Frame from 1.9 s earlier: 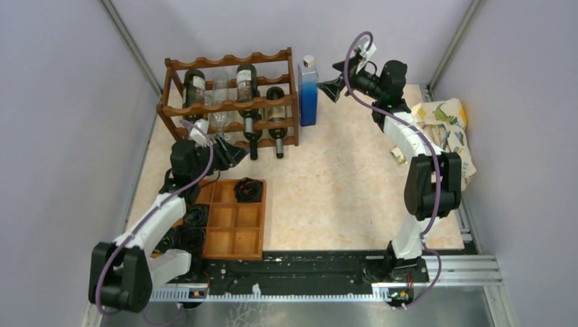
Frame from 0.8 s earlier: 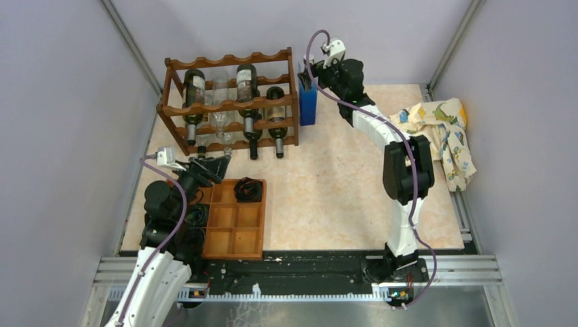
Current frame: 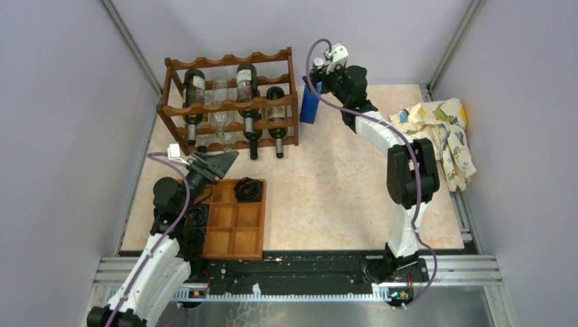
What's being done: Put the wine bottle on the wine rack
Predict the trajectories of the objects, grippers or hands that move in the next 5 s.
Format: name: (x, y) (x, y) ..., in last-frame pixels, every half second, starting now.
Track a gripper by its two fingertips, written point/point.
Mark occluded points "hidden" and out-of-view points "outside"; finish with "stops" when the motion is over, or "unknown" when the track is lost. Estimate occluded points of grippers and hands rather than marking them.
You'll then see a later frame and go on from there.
blue square glass bottle: (312, 94) (337, 123) (335, 147) (332, 170) (329, 182) (320, 186) (308, 189) (306, 182) (316, 167) (324, 158) (323, 147)
robot's left gripper: (232, 157)/(237, 152) (268, 159)/(268, 150) (293, 172)/(291, 154) (311, 184)/(312, 162) (324, 191)/(330, 171) (325, 196)/(330, 182) (299, 194)/(304, 182) (303, 190)/(308, 186) (317, 168)/(318, 164) (324, 164)/(323, 162) (313, 174)/(314, 177)
robot's right gripper: (305, 76)/(323, 67) (332, 104)/(349, 91) (328, 147)/(338, 125) (327, 193)/(326, 170) (327, 212)/(320, 192) (329, 222)/(319, 198) (330, 208)/(331, 177) (329, 160)/(339, 155) (321, 158)/(328, 157) (320, 141)/(321, 143) (318, 127)/(319, 129)

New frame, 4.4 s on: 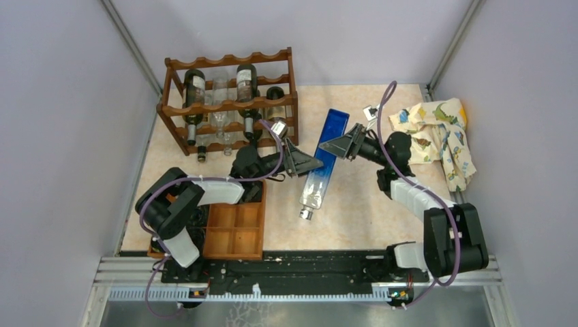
blue square glass bottle: (324, 161) (323, 150) (322, 140) (316, 141) (308, 150) (299, 158) (287, 162) (275, 165) (271, 156) (268, 146) (272, 136)
robot's left gripper: (324, 166)/(324, 163) (314, 169)/(315, 170) (315, 176)/(317, 179) (315, 175)/(316, 176) (299, 184)/(299, 185) (288, 192)/(287, 192) (277, 207)/(279, 203) (270, 196)/(272, 192) (268, 186)/(270, 182) (263, 177)/(263, 172) (270, 167)/(270, 161)
robot's right gripper: (319, 144)/(323, 144) (319, 134)/(319, 136) (319, 117)/(319, 120) (319, 116)/(320, 120) (317, 123)/(320, 127) (319, 128)/(324, 131) (334, 122)/(340, 125) stops

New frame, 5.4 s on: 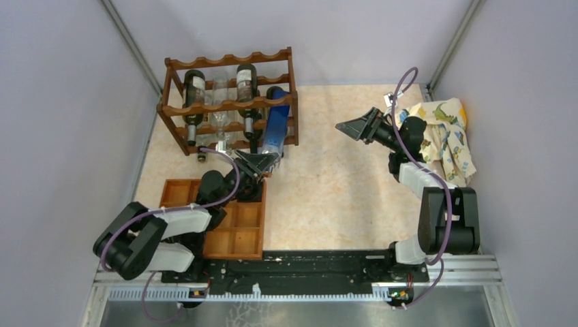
blue square glass bottle: (275, 128) (277, 117) (274, 107) (276, 100) stops
robot's left gripper: (275, 158)/(277, 153) (280, 145)/(283, 139) (277, 134)/(280, 128) (280, 126)/(283, 119) (279, 122)/(285, 115) (278, 123)/(284, 115) (276, 124)/(284, 116) (273, 127)/(283, 117) (270, 129)/(283, 116) (271, 138)/(284, 125) (263, 147)/(279, 138)

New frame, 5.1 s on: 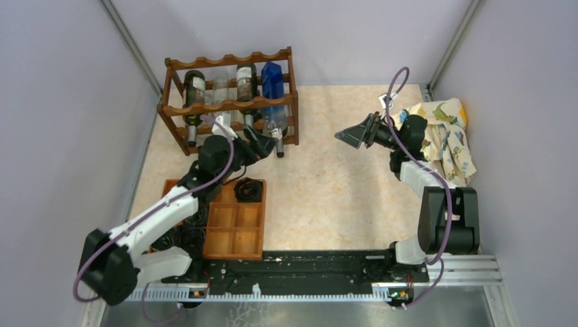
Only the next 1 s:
robot's left gripper: (259, 146)/(275, 139) (225, 92)/(244, 91) (209, 51)/(230, 54)
robot's right gripper: (336, 133)/(343, 130) (360, 109)/(384, 98) (412, 54)/(452, 51)

